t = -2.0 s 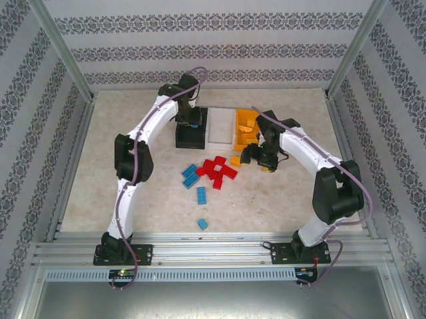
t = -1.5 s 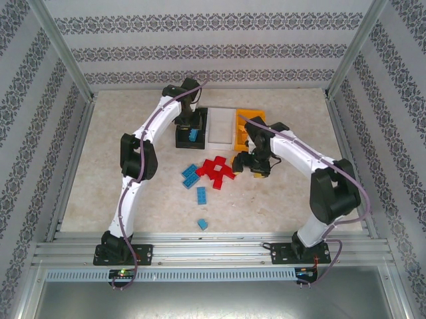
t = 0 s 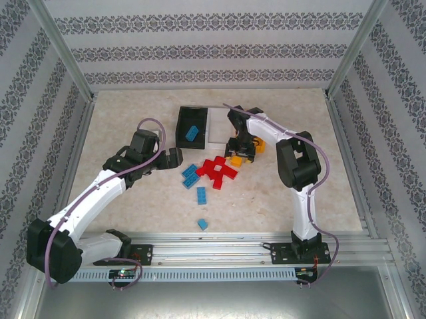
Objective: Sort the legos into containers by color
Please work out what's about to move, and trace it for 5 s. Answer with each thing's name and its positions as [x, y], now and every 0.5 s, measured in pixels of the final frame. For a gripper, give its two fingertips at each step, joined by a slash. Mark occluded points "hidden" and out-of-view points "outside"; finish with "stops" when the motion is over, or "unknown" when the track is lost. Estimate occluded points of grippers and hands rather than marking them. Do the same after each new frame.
orange lego brick: [236, 161] [237, 161] [249, 142] [252, 133] [251, 126] stops
robot's left gripper: [155, 158]/[178, 155] [157, 156]/[180, 153] [159, 157]/[181, 153] [166, 156]/[187, 150] [165, 157]/[186, 151] [169, 160]/[190, 154] [191, 192]/[212, 198] [198, 216]/[215, 226] [194, 221]/[210, 233] [195, 221]/[207, 231] [194, 220]/[203, 227]
robot's right gripper: [230, 159]/[245, 162] [233, 160]/[242, 162] [241, 145]/[250, 148] [249, 122]/[257, 126] [244, 125]/[256, 130] [243, 126]/[257, 131] [245, 131]/[260, 136] [248, 139]/[262, 144] [248, 143]/[262, 149] stops

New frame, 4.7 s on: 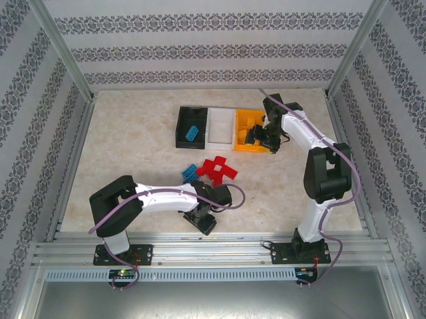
small blue lego brick: hidden hidden [182, 159] [189, 124] [194, 116] [196, 125] stops
long red lego brick: [229, 172] [229, 172] [229, 172] [229, 172] [229, 172] [229, 172] [229, 172] [230, 172] [236, 157] [245, 139] [253, 120]
robot's left gripper: [195, 221]/[205, 230] [194, 216]/[201, 221] [182, 173]/[189, 173] [186, 120]/[192, 118] [188, 114]/[196, 112] [181, 128]/[192, 125] [165, 153]/[177, 151] [160, 164]/[172, 161] [158, 168]/[170, 166] [165, 180]/[178, 180] [174, 189]/[193, 190]
robot's right gripper: [249, 145]/[264, 151] [250, 144]/[264, 150] [249, 145]/[263, 151] [241, 161]/[255, 166] [233, 175]/[248, 179] [228, 172]/[244, 173] [229, 173]/[244, 167] [226, 175]/[239, 168] [228, 176]/[234, 173] [234, 170]/[241, 170] [249, 120]/[255, 123]

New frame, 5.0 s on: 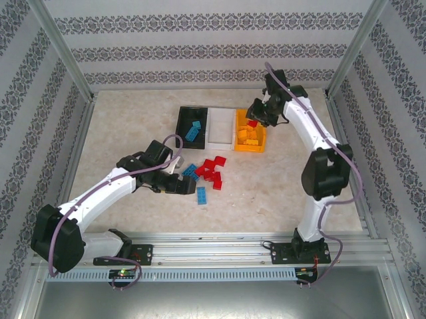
long red lego brick: [253, 120] [245, 120] [221, 129] [216, 132] stops
long blue lego brick: [201, 195] [201, 195] [201, 195] [201, 195] [201, 195] [197, 195] [186, 190] [174, 186] [174, 163] [184, 141] [196, 135]
small red lego brick: [218, 185] [218, 185] [218, 185] [218, 185] [218, 185] [218, 185] [218, 185] [219, 185] [225, 187] [235, 194] [240, 195]
robot's left gripper: [174, 189]/[193, 190] [173, 191]/[193, 192] [172, 194]/[192, 194] [182, 200]/[202, 203] [194, 196]/[209, 200] [195, 198]/[202, 200] [181, 192]/[187, 193] [169, 191]/[175, 191] [165, 167]/[172, 166] [182, 142]/[188, 141] [188, 129]/[198, 127]
robot's right gripper: [249, 119]/[255, 122] [240, 118]/[245, 122] [219, 117]/[227, 124] [220, 123]/[231, 129] [231, 159]/[242, 165] [227, 171]/[238, 177] [208, 182]/[224, 183] [211, 187]/[225, 187] [218, 189]/[225, 189] [232, 197]/[239, 197] [235, 198]/[242, 198]

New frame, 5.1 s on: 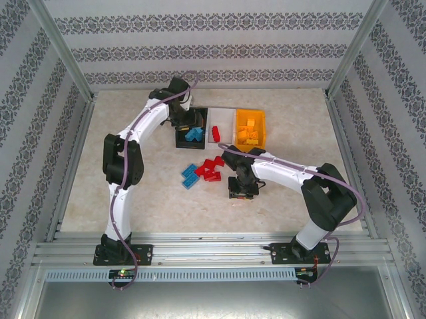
small red lego brick: [241, 195] [237, 187] [227, 142] [218, 136] [219, 139] [219, 139] [219, 140] [219, 140] hidden hidden hidden
long blue lego brick: [191, 181] [191, 181] [191, 181] [191, 181] [191, 181] [191, 181] [191, 181] hidden hidden [166, 158] [163, 147]
robot's left gripper: [188, 128]/[198, 126] [178, 144]/[190, 142] [165, 189]/[178, 186] [162, 189]/[178, 186] [168, 188]/[184, 187] [181, 182]/[195, 187] [185, 184]/[195, 189] [181, 188]/[187, 191] [174, 180]/[180, 181] [163, 162]/[169, 161] [162, 153]/[167, 150]
robot's right gripper: [235, 198]/[242, 198] [232, 189]/[239, 190] [221, 140]/[228, 141] [216, 130]/[226, 132] [222, 141]/[233, 143] [236, 163]/[247, 167] [238, 164]/[249, 168] [234, 164]/[245, 169] [211, 172]/[225, 174] [200, 172]/[218, 171] [202, 177]/[218, 173]

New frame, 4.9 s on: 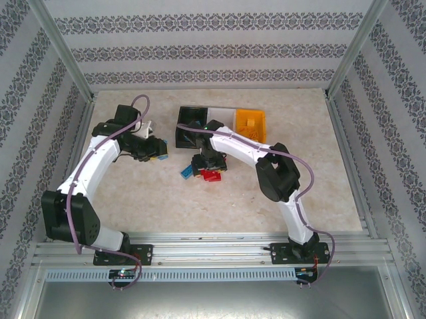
long blue lego brick: [162, 150] [168, 137] [182, 128] [194, 121] stops
small red lego brick: [208, 175] [211, 173] [215, 172] [217, 171] [216, 172] [215, 172] [218, 166] [222, 159] [226, 152] [224, 124] [216, 129]
robot's left gripper: [161, 155]/[166, 153] [167, 139]/[171, 137] [182, 131]/[187, 128] [188, 129]/[197, 124] [182, 130]/[192, 124] [169, 134]/[180, 128] [165, 150]/[175, 144] [161, 154]/[173, 148] [161, 170]/[175, 161] [165, 183]/[178, 168] [162, 181]/[177, 168]
robot's right gripper: [201, 175]/[218, 172] [208, 176]/[218, 173] [220, 168]/[231, 167] [216, 174]/[230, 175] [210, 176]/[220, 176] [208, 176]/[221, 177] [206, 181]/[222, 182] [211, 182]/[221, 183] [219, 158]/[228, 161] [221, 119]/[228, 127] [218, 117]/[226, 127]

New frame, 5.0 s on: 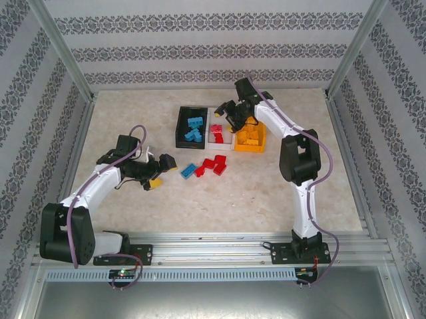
long blue lego brick: [188, 171] [188, 171] hidden hidden [188, 171] hidden [178, 174] [171, 163] [180, 141] [187, 125] [192, 116]
robot's left gripper: [162, 181]/[177, 168] [162, 182]/[177, 170] [168, 172]/[187, 178] [175, 174]/[190, 181] [179, 172]/[190, 177] [179, 174]/[187, 177] [174, 180]/[180, 183] [170, 172]/[176, 172] [180, 147]/[184, 144] [189, 133]/[193, 130] [192, 122]/[196, 119]
robot's right gripper: [218, 117]/[226, 127] [219, 119]/[228, 130] [232, 139]/[243, 150] [241, 153]/[252, 164] [240, 148]/[251, 158] [236, 151]/[248, 161] [221, 153]/[232, 162] [216, 153]/[228, 162] [227, 160]/[238, 169] [234, 162]/[246, 171] [236, 166]/[248, 175]

